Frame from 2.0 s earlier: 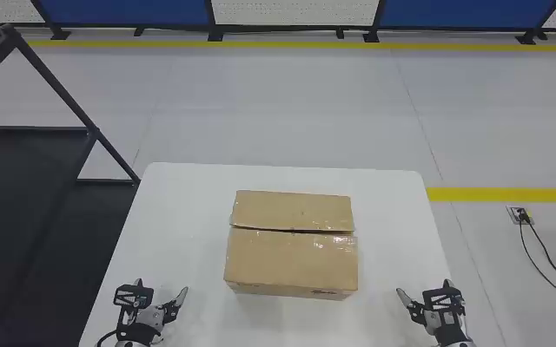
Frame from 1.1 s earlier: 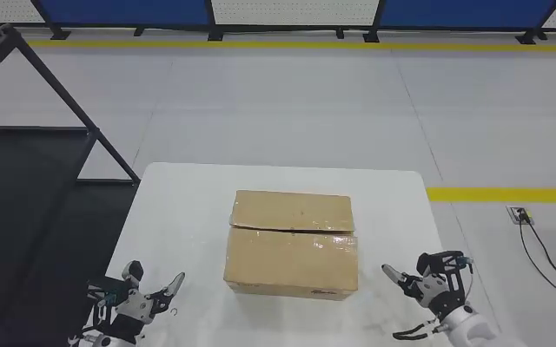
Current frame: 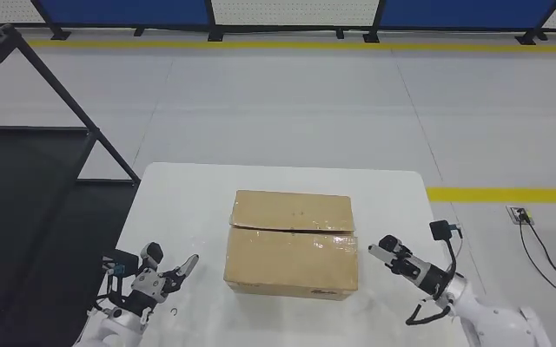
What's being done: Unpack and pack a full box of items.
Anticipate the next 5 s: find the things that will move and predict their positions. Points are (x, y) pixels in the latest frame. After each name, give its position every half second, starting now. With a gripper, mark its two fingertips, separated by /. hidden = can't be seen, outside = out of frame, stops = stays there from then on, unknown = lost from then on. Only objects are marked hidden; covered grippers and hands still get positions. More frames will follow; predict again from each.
cardboard box: (292, 245) (292, 245) (292, 252) (291, 259) (291, 262) (291, 262) (291, 262) (291, 262) (291, 259) (291, 254) (291, 251)
robot's left gripper: (153, 243)/(199, 256) (159, 234)/(200, 244) (165, 233)/(203, 243) (199, 248)/(234, 285) (208, 262)/(240, 303) (208, 259)/(242, 297) (215, 262)/(249, 301) stops
robot's right gripper: (371, 247)/(383, 240) (365, 237)/(360, 233) (382, 277)/(353, 254) (369, 332)/(348, 292) (369, 323)/(348, 296) (382, 296)/(354, 285) (365, 228)/(342, 247) (358, 210)/(341, 231) (352, 196)/(340, 213) (348, 174)/(335, 197) (339, 142)/(338, 171)

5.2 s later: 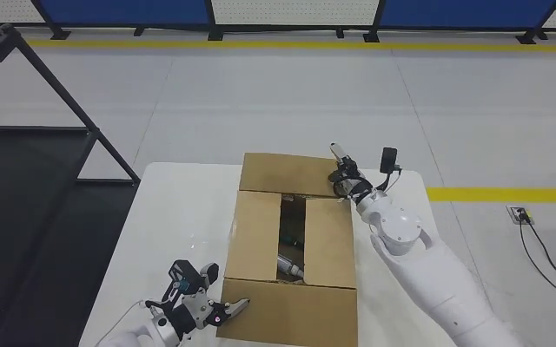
cardboard box: (291, 250) (288, 257) (288, 253) (288, 251) (289, 251) (295, 251) (303, 252) stops
green-handled ratchet wrench: (299, 245) (296, 247) (296, 247) (296, 247) (297, 248) (302, 248) (309, 249) stops
small white bottle: (285, 265) (281, 265) (281, 265) (281, 265) (283, 266) (288, 267) (294, 269) (295, 270) (294, 269) stops
robot's left gripper: (214, 263)/(250, 301) (214, 263)/(250, 302) (214, 263)/(250, 302) (217, 263)/(252, 304) (200, 265)/(237, 298) (228, 274)/(258, 321) (229, 273)/(260, 320) (195, 260)/(230, 292) (194, 259)/(230, 290) (187, 258)/(222, 287) (189, 258)/(224, 287)
robot's right gripper: (333, 142)/(335, 173) (323, 150)/(330, 182) (327, 145)/(328, 175) (332, 146)/(327, 175) (327, 149)/(322, 179) (328, 152)/(321, 181) (302, 182)/(305, 207) (292, 197)/(301, 219) (277, 210)/(294, 230) (274, 197)/(282, 222) (262, 182)/(264, 212)

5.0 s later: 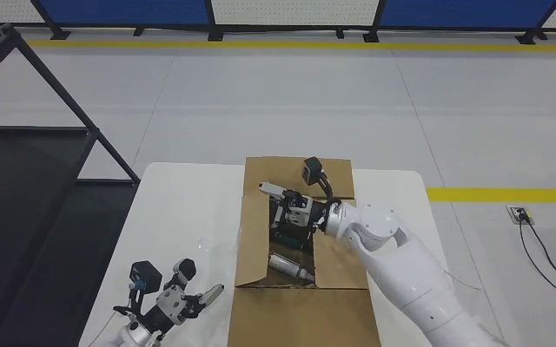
cardboard box: (302, 252) (300, 252) (296, 251) (291, 250) stops
robot's left gripper: (189, 258)/(224, 287) (194, 254)/(230, 285) (188, 255)/(227, 291) (172, 248)/(213, 269) (165, 254)/(205, 266) (167, 255)/(207, 264) (144, 248)/(185, 256) (109, 241)/(153, 254) (146, 220)/(200, 265) (233, 232)/(273, 288) (233, 221)/(274, 255)
robot's right gripper: (262, 182)/(264, 212) (256, 178)/(257, 210) (222, 171)/(231, 203) (211, 176)/(223, 204) (223, 167)/(228, 194) (230, 168)/(234, 195) (235, 170)/(238, 194) (253, 168)/(254, 191) (289, 175)/(284, 195) (288, 178)/(286, 200) (311, 179)/(299, 198)

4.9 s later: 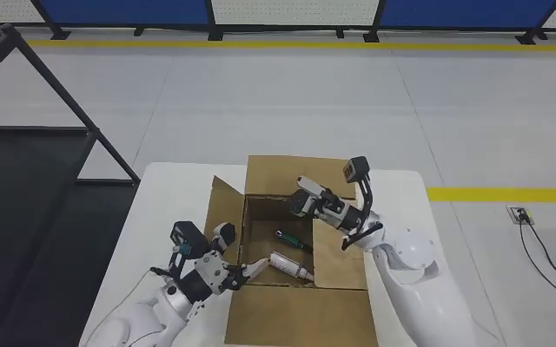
robot's left gripper: (229, 223)/(271, 262) (226, 219)/(268, 234) (232, 213)/(276, 228) (270, 221)/(309, 237) (281, 230)/(314, 234) (295, 238)/(321, 229) (318, 237)/(338, 221) (329, 229)/(350, 222) (334, 224)/(354, 218) (370, 225)/(400, 222) (373, 222)/(402, 218)
robot's right gripper: (302, 177)/(292, 197) (338, 192)/(318, 207) (339, 196)/(319, 209) (348, 198)/(326, 209) (371, 200)/(344, 209) (404, 219)/(365, 218) (405, 250)/(366, 240) (394, 286)/(353, 263) (396, 303)/(352, 272) (386, 321)/(360, 281) (398, 279)/(388, 262)

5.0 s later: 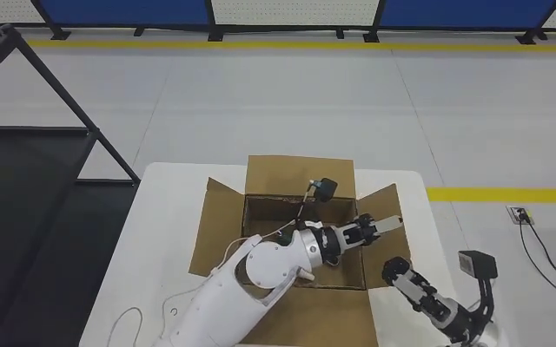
robot's left gripper: (373, 222)/(402, 218) (293, 190)/(312, 197) (161, 196)/(151, 210) (145, 196)/(128, 204) (108, 218)/(73, 218) (111, 226)/(69, 230) (118, 230)/(78, 233) (115, 239)/(76, 242) (116, 244)/(77, 249) stops
robot's right gripper: (398, 279)/(388, 262) (409, 256)/(403, 256) (403, 254)/(397, 260) (397, 251)/(393, 258) (386, 242)/(387, 254) (333, 254)/(349, 245) (332, 254)/(348, 245) (280, 262)/(320, 230) (280, 251)/(319, 227) (292, 256)/(330, 226) (301, 255)/(324, 232)

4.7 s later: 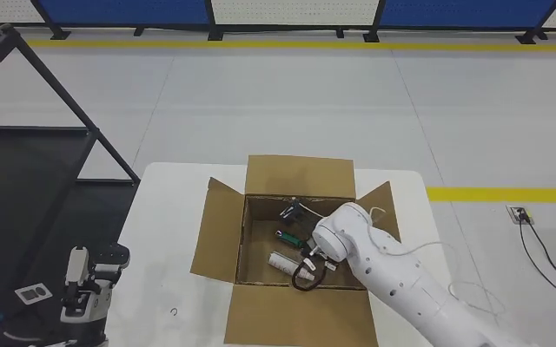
green-handled ratchet wrench: (308, 248) (308, 248) (308, 247) (308, 245) (308, 244) (319, 228) (361, 227) (421, 246) (433, 255) (423, 253) (418, 253)
robot's right gripper: (295, 257)/(329, 225) (305, 253)/(318, 239) (306, 255)/(317, 244) (310, 252)/(312, 249) (301, 242)/(303, 239) (299, 231)/(302, 227) (365, 230)/(370, 229) (426, 256)/(432, 257) (425, 257)/(429, 257) (419, 257)/(423, 258) (414, 255)/(418, 255)

